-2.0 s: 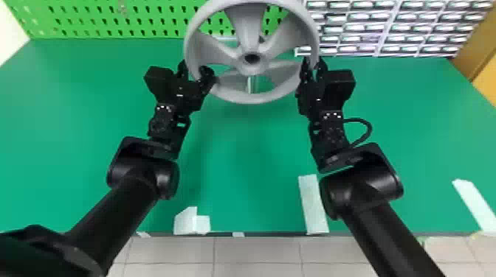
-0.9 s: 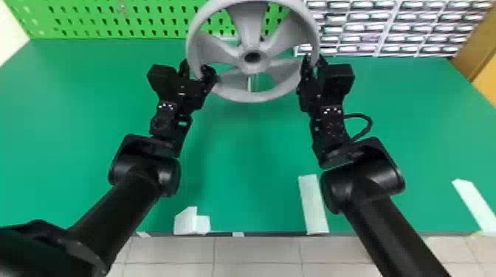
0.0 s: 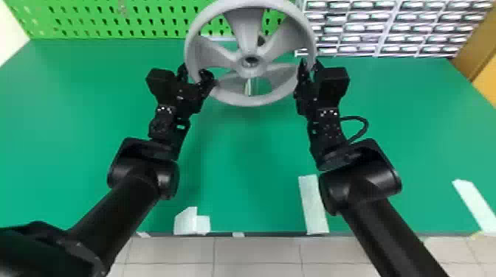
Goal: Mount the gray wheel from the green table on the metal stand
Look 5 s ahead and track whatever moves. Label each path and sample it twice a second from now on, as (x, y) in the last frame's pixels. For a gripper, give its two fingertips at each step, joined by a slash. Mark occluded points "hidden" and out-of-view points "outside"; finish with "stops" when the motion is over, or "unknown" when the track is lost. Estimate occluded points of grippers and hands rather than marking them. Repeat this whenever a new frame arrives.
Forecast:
gray wheel: (250, 51) (251, 50) (253, 48) (254, 46) (255, 45) stops
robot's left gripper: (184, 54)/(196, 56) (183, 52)/(195, 54) (181, 50)/(194, 52) (190, 49)/(203, 52) (193, 50)/(207, 53) (189, 52)/(204, 55) (186, 51)/(203, 53) (184, 47)/(205, 51) (182, 47)/(206, 51) stops

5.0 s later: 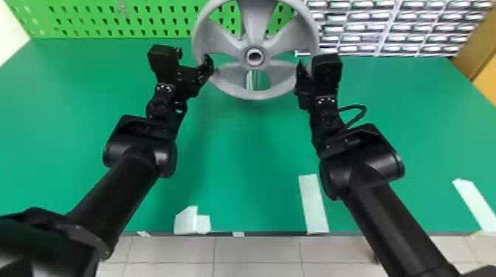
robot's left gripper: (179, 45)/(204, 49) (174, 44)/(204, 48) (177, 44)/(210, 48) (179, 42)/(214, 48) (178, 43)/(213, 49) (170, 47)/(206, 52) (168, 48)/(205, 52) (158, 54)/(197, 57) (142, 71)/(181, 73) (130, 78)/(170, 81) (124, 88)/(163, 91)
robot's right gripper: (311, 56)/(323, 55) (306, 58)/(329, 56) (302, 60)/(333, 58) (299, 62)/(337, 59) (297, 64)/(337, 61) (297, 65)/(337, 62) (298, 66)/(339, 63) (300, 66)/(342, 64) (299, 72)/(341, 69) (298, 82)/(339, 78) (300, 90)/(340, 86)

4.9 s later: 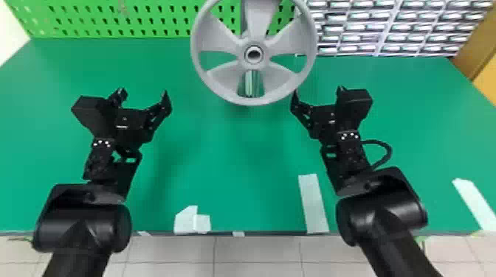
robot's left gripper: (125, 86)/(165, 89) (118, 87)/(158, 90) (120, 88)/(159, 91) (118, 87)/(158, 90) (118, 87)/(158, 89) (118, 86)/(158, 88) (117, 87)/(157, 89) (112, 89)/(154, 89) (114, 88)/(155, 89) (110, 88)/(152, 87) (109, 90)/(151, 89)

